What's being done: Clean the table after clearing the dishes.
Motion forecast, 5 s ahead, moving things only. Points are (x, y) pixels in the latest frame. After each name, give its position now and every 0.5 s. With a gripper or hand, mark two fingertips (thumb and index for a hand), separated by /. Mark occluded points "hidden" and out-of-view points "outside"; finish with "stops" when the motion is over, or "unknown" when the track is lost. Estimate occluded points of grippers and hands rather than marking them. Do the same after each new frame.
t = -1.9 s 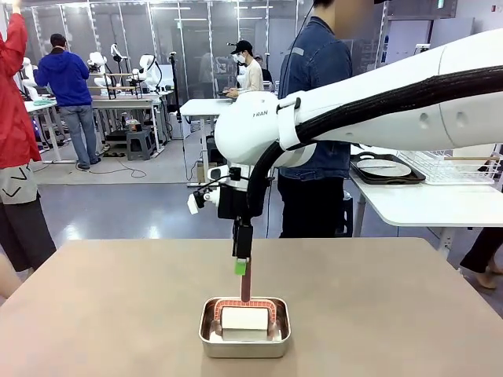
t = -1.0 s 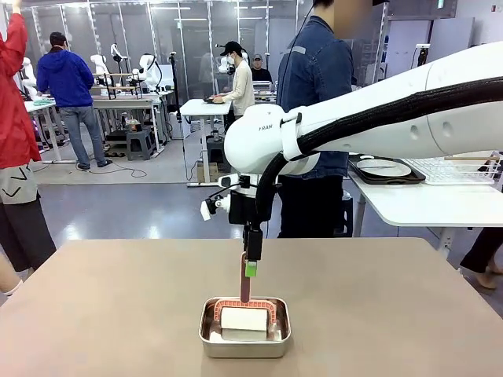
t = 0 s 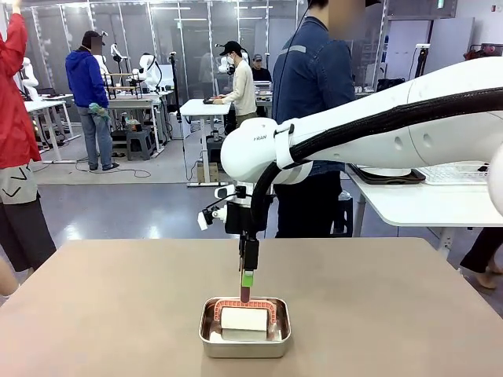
pink lint roller: (245, 305) (244, 301) (243, 298) (268, 283) (311, 261) (325, 267) (338, 273) (324, 281) (321, 288) (341, 293) (397, 294)
thin metal utensil: hidden hidden (379, 167) hidden hidden hidden (366, 131) (368, 129) (385, 129) (417, 132) (417, 137)
human hand on the left: outside outside (375, 167)/(380, 169) outside outside outside (368, 126)/(372, 130) (366, 124)/(370, 128) (384, 122)/(387, 125) (417, 123)/(420, 126) (403, 147)/(408, 149)
robot's right gripper: (245, 279)/(246, 288) (245, 280)/(245, 286) (245, 282)/(245, 284) (246, 245)/(244, 248) (326, 237)/(320, 237) (364, 262)/(357, 259) (362, 260)/(355, 257) (344, 269)/(339, 264) (337, 283)/(331, 277) (360, 286)/(356, 280) (431, 283)/(426, 279)

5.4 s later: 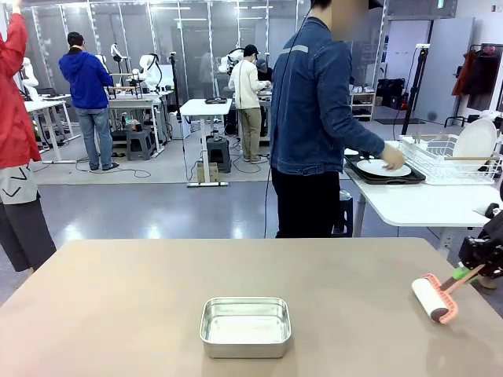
pink lint roller: (442, 295) (477, 293) (491, 278) (491, 278) (491, 279) (487, 259) (417, 188) (290, 213) (237, 247) (237, 269) (240, 275)
white plate: (384, 167) (380, 163) (371, 149) (379, 147) (378, 149) (377, 146) (371, 147) hidden hidden hidden hidden
dark gray dishcloth: hidden (370, 132) (380, 139) (371, 139) (374, 141) (380, 139) hidden hidden hidden hidden (358, 153)
human hand on the left: (392, 166)/(398, 167) (379, 163)/(383, 168) (371, 140)/(377, 142) (377, 143)/(378, 149) (376, 147)/(377, 153) (378, 145)/(378, 151) outside outside outside outside outside
robot's right gripper: (465, 280)/(458, 276) (496, 277)/(487, 275) outside outside outside outside (427, 159)/(422, 164) (291, 182)/(290, 189) (237, 245)/(239, 254) stops

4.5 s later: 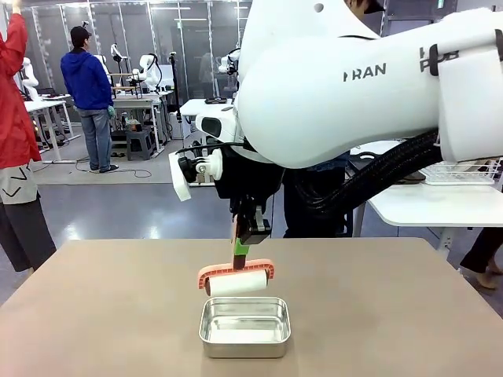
pink lint roller: (237, 269) (240, 275) (245, 287) (248, 305) stops
human hand on the left: outside outside outside (337, 189)/(332, 196) (339, 185)/(333, 192) (298, 194)/(291, 200) (223, 197)/(220, 204) (212, 206)/(209, 214) (201, 215)/(199, 224) (221, 227)/(219, 235) (199, 231)/(195, 239)
human hand on the right: outside outside outside outside outside outside (307, 197)/(311, 201) (296, 209)/(299, 215) (286, 221)/(288, 229) (303, 232)/(307, 240) (289, 233)/(293, 241)
robot's right gripper: (236, 245)/(238, 254) (238, 248)/(240, 257) (248, 264)/(249, 272) (252, 281)/(252, 288) (248, 283)/(248, 289) (247, 281)/(247, 287) (247, 282)/(247, 289) (248, 268)/(248, 281) (249, 256)/(249, 278) stops

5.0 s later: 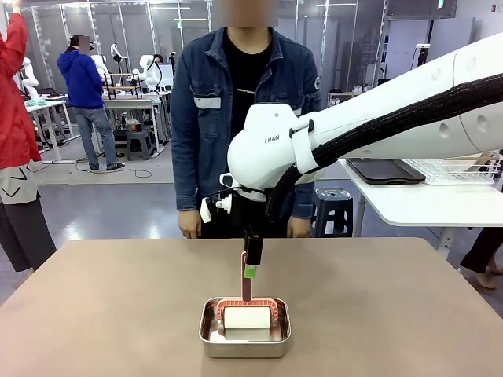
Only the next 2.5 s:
human hand on the left: (199, 231)/(195, 239) (193, 232)/(189, 240) (187, 232)/(183, 241) (190, 232)/(187, 241) stops
human hand on the right: (289, 233)/(293, 241) (284, 233)/(288, 241) (278, 233)/(282, 241) stops
robot's right gripper: (249, 256)/(249, 278) (274, 219)/(266, 223) (388, 239)/(391, 217) outside outside outside

